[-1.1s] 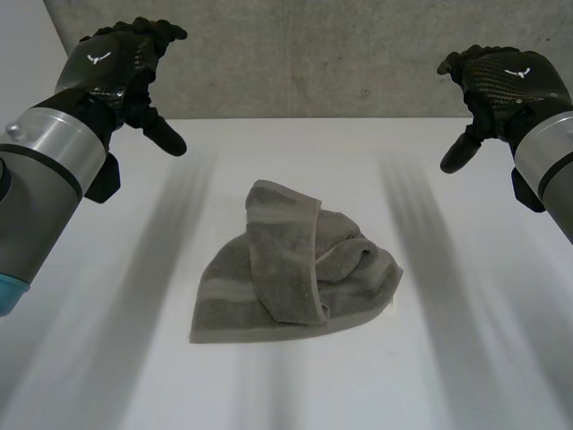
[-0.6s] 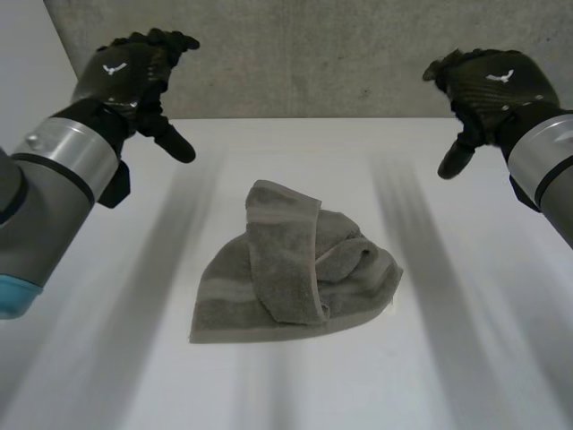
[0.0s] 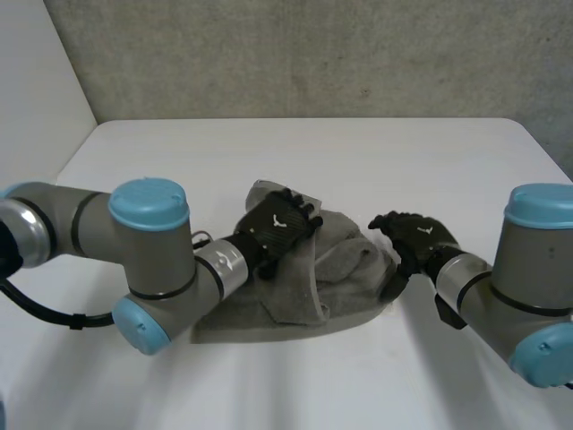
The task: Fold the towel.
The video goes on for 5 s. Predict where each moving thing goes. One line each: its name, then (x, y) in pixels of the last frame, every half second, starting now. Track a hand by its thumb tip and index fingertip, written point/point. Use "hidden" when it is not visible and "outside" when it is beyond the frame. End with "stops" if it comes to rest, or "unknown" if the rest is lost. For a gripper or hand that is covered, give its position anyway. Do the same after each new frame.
gray towel: (290, 273) (333, 202) (327, 228) (321, 254) (319, 255) (318, 257) (317, 258) (315, 233) (312, 204) (302, 167) (293, 158)
left robot hand: (267, 275)/(320, 221) (280, 131)/(297, 100) (235, 214)/(257, 168) (189, 297)/(218, 235) (200, 283)/(224, 236) (210, 269)/(230, 238) (221, 255)/(236, 239) (144, 217)/(160, 189) (89, 173)/(105, 138) (118, 125)/(127, 99) (124, 169)/(133, 144)
right robot hand: (384, 298)/(371, 226) (421, 130)/(421, 105) (444, 195)/(433, 171) (466, 260)/(445, 236) (467, 264)/(447, 241) (468, 268)/(449, 245) (469, 271)/(450, 250) (507, 221)/(485, 202) (527, 166)/(505, 147) (479, 123)/(463, 100) (448, 203)/(428, 180)

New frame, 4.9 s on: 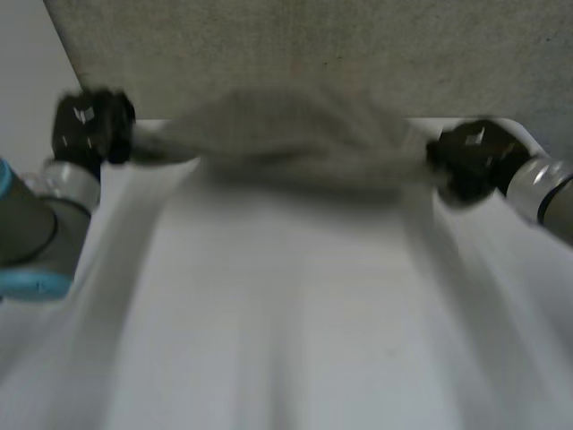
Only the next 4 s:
gray towel: (291, 142) (301, 225) (297, 226) (301, 229) (307, 229) (313, 228) (320, 214) (309, 219) (313, 228)
left robot hand: (121, 157)/(131, 131) (135, 220)/(144, 197) (105, 211)/(113, 186) (112, 213)/(121, 188) (126, 208)/(134, 184) (139, 204)/(147, 179) (153, 193)/(159, 170) (168, 207)/(182, 143) (137, 223)/(148, 176)
right robot hand: (450, 183)/(432, 162) (439, 283)/(415, 254) (456, 267)/(435, 244) (455, 276)/(435, 258) (466, 245)/(448, 225) (478, 214)/(461, 193) (489, 175)/(475, 152) (474, 212)/(460, 149) (485, 232)/(466, 163)

